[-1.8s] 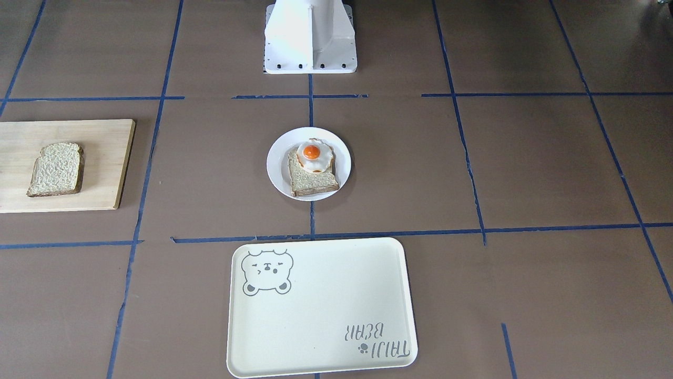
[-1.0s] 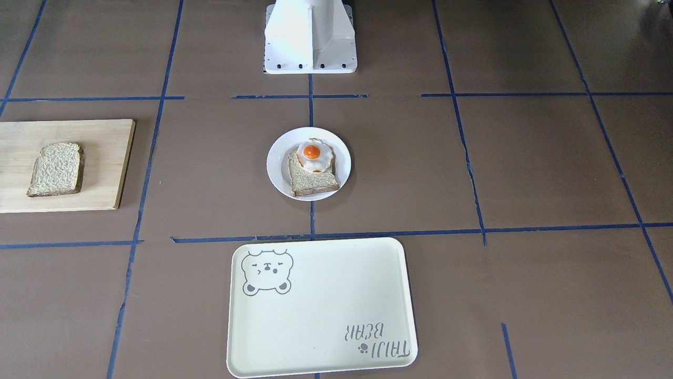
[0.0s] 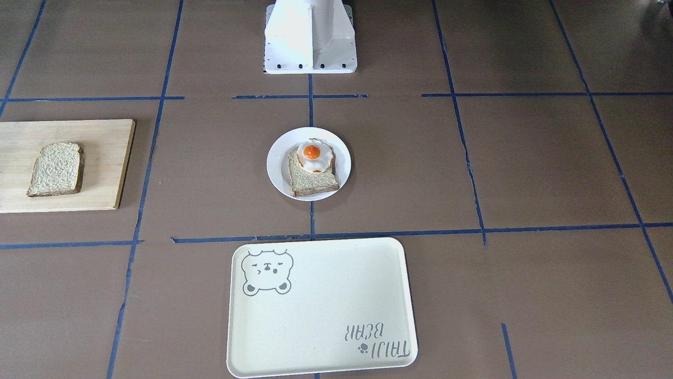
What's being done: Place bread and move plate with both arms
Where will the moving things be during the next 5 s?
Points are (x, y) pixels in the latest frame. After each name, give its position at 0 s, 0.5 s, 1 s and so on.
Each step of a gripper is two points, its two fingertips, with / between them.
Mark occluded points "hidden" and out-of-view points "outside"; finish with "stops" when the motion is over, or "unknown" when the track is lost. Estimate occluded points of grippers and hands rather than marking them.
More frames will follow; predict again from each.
robot's left gripper: outside outside outside outside/(653, 161) stops
robot's right gripper: outside outside outside (18, 182)/outside (43, 173)/(14, 173) (42, 169)/(22, 168) (47, 169)/(31, 169) (47, 169)/(35, 169) (43, 169)/(40, 169) (45, 167)/(43, 167) (44, 163)/(43, 163)

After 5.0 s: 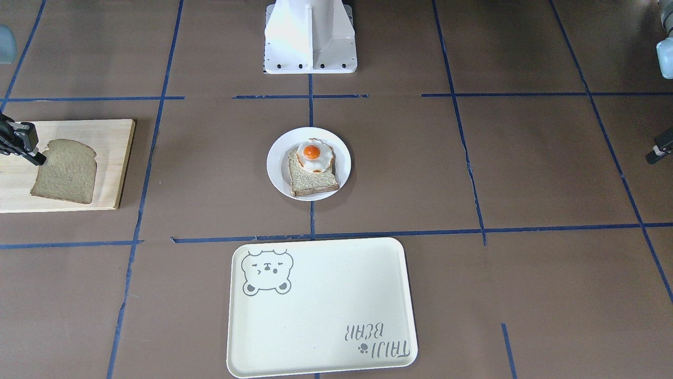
slice of bread: (65, 172) (126, 173) (202, 169) (305, 153) (311, 156) (312, 159) stops
robot's left gripper: outside/(648, 161) outside/(649, 161) outside/(649, 162) outside/(648, 162) outside/(648, 163) outside/(647, 163) outside/(645, 167) (617, 185)/(583, 181) (522, 190)/(494, 185) (443, 182)/(420, 175) (389, 164)/(375, 160)
robot's right gripper: (44, 163)/(43, 163) (83, 167)/(82, 167) (208, 160)/(207, 160) (287, 142)/(286, 143) (293, 149)/(292, 150) (293, 151)/(292, 151) (299, 148)/(276, 158) (258, 171)/(224, 179) (181, 178)/(137, 186) (81, 176)/(31, 187) (34, 170)/outside

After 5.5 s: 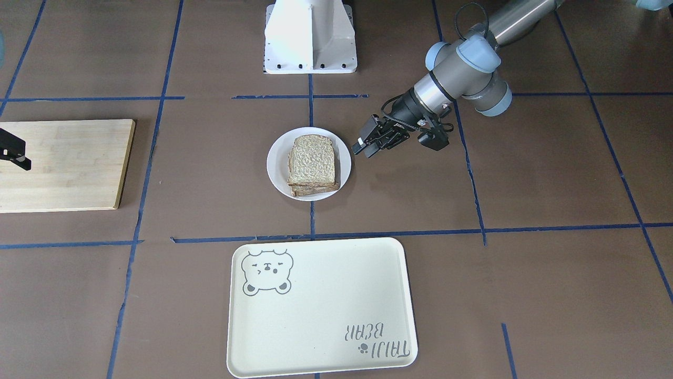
slice of bread: (312, 161) (312, 161) (312, 161) (311, 161) (308, 162) (307, 163) (306, 163) (305, 164) (303, 168) (300, 172) (308, 219)
round white plate: (309, 164) (309, 164) (309, 164) (307, 165) (304, 165) (303, 166) (302, 166) (301, 167) (300, 169) (298, 171) (306, 216)
slice of bread: (312, 172) (312, 172) (312, 172) (311, 172) (309, 174) (308, 174) (307, 175) (307, 176) (305, 179) (304, 183) (313, 227)
robot's left gripper: (360, 153)/(349, 151) (353, 157)/(342, 155) (350, 158)/(340, 156) (343, 157)/(334, 156) (339, 157)/(333, 156) (338, 157)/(331, 156) (335, 157)/(328, 156) (331, 156)/(326, 155) (327, 153)/(325, 153) (325, 152)/(324, 151) (333, 171)/(333, 171)
robot's right gripper: (27, 167)/outside (24, 167)/outside (23, 167)/outside (23, 167)/outside (22, 168)/outside (20, 168)/outside (20, 168)/outside (18, 167)/outside (12, 168)/outside (3, 169)/outside outside

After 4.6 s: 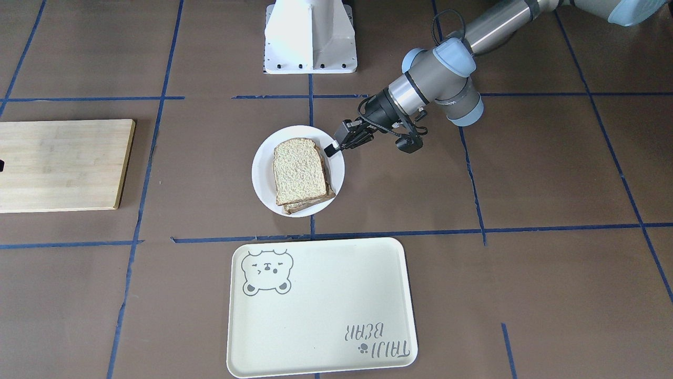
slice of bread: (300, 173) (310, 227) (321, 282) (324, 297) (327, 302) stops
round white plate: (298, 172) (308, 224) (318, 277) (322, 293) (324, 298) (326, 302) stops
slice of bread: (304, 183) (314, 235) (325, 288) (329, 303) (331, 308) stops
robot's left gripper: (326, 153)/(325, 153) (334, 179)/(334, 179) (338, 238)/(338, 238) (335, 263)/(335, 264) (340, 267)/(340, 268) (365, 253)/(356, 263) (433, 229)/(415, 243) (555, 216)/(523, 223) (671, 197)/(624, 199) outside outside
robot's right gripper: (2, 169)/outside outside outside outside outside outside outside outside outside outside outside

